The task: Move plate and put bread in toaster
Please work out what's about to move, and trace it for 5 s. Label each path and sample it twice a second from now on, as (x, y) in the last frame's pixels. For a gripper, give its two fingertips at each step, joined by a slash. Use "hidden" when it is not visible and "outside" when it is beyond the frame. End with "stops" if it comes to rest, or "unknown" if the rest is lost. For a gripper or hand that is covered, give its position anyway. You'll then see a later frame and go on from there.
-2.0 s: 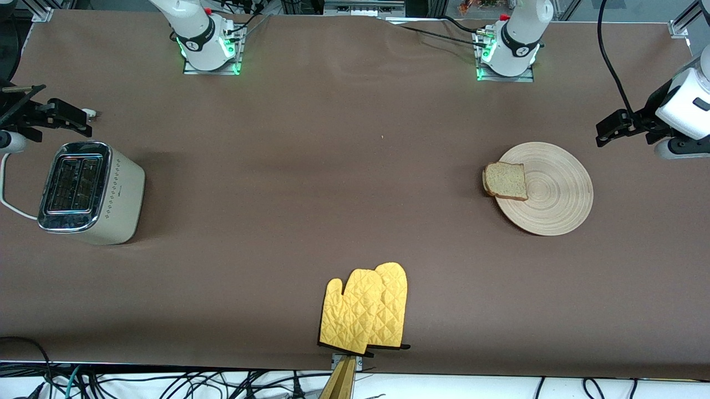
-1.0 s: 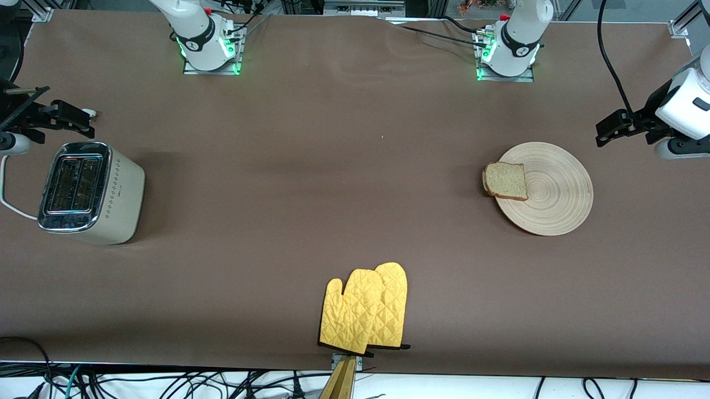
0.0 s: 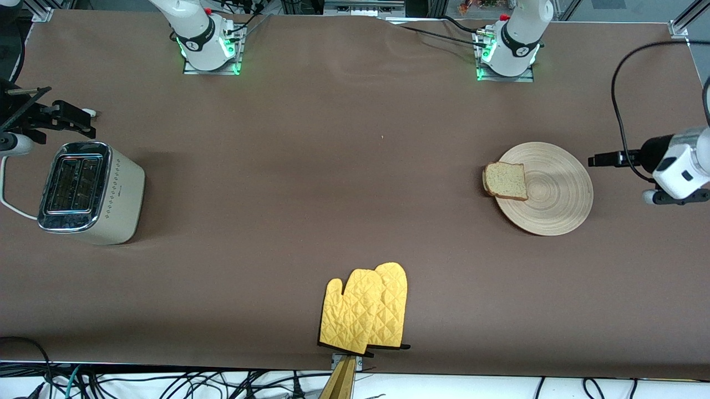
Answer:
round wooden plate: (544, 188) (544, 188) (544, 188) (544, 188) (544, 188) (544, 188) (542, 187) (528, 189) (489, 191) (417, 203) (357, 211)
slice of bread: (506, 181) (506, 181) (506, 181) (506, 181) (506, 181) (506, 181) (503, 182) (488, 181) (451, 177) (379, 189) (319, 203)
robot's left gripper: (590, 162)/(623, 161) (588, 180)/(609, 183) (587, 179)/(599, 187) (579, 185)/(589, 194) (573, 187)/(577, 191) (570, 187)/(573, 189) (568, 184)/(569, 186) (560, 187)/(560, 189) (525, 192)/(525, 194) (452, 200)/(453, 202) (390, 206)/(391, 207)

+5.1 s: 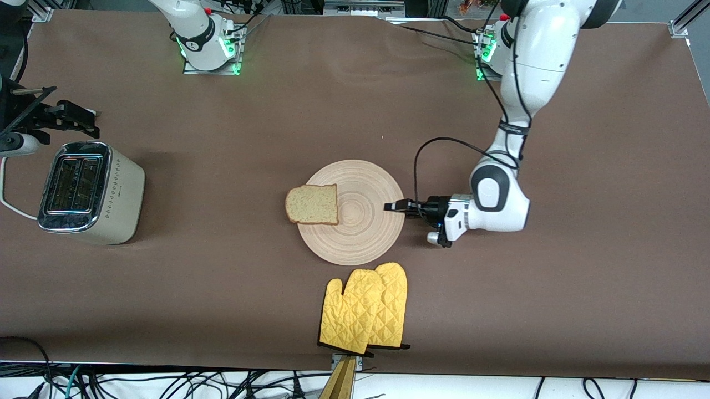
robot's left gripper: (385, 207)/(387, 207) (372, 208)/(374, 209) (395, 216)/(406, 219) (490, 191)/(510, 206) (591, 166)/(623, 184) (621, 116)/(664, 131) (587, 104)/(632, 106) (591, 115)/(635, 115) stops

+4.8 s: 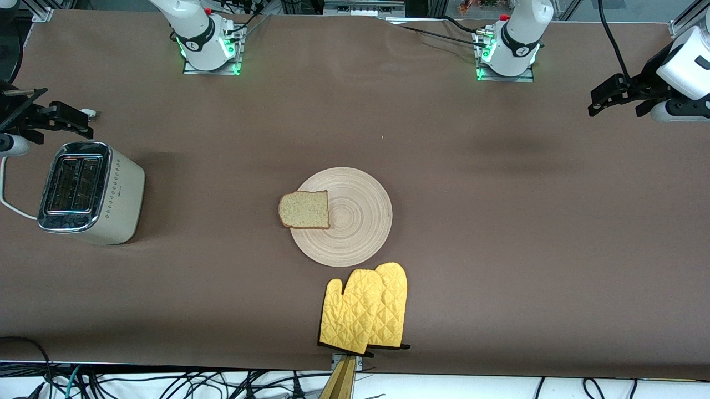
slice of bread: (305, 209) (305, 209) (305, 209) (305, 209) (305, 209) (305, 209) (305, 209) (294, 207) (266, 198) (194, 176) (118, 164)
robot's right gripper: (44, 139)/(89, 134) (44, 139)/(89, 134) (46, 137)/(91, 133) (125, 169)/(158, 162) (219, 204)/(247, 204) (261, 211)/(287, 211) (279, 206)/(290, 205) (278, 207)/(280, 207) (256, 196)/(258, 196) (170, 169)/(172, 169) (92, 153)/(95, 153)

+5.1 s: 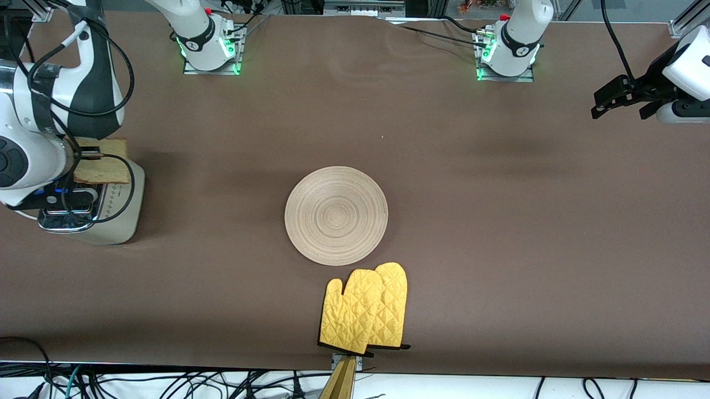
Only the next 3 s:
slice of bread: (98, 161) (78, 174) (71, 184) (78, 186) stops
robot's right gripper: (68, 152)/(71, 152) (22, 163)/(26, 163) (33, 175)/(37, 175) (31, 180)/(49, 179) (39, 167)/(87, 168) (49, 149)/(94, 148) (43, 138)/(86, 137)

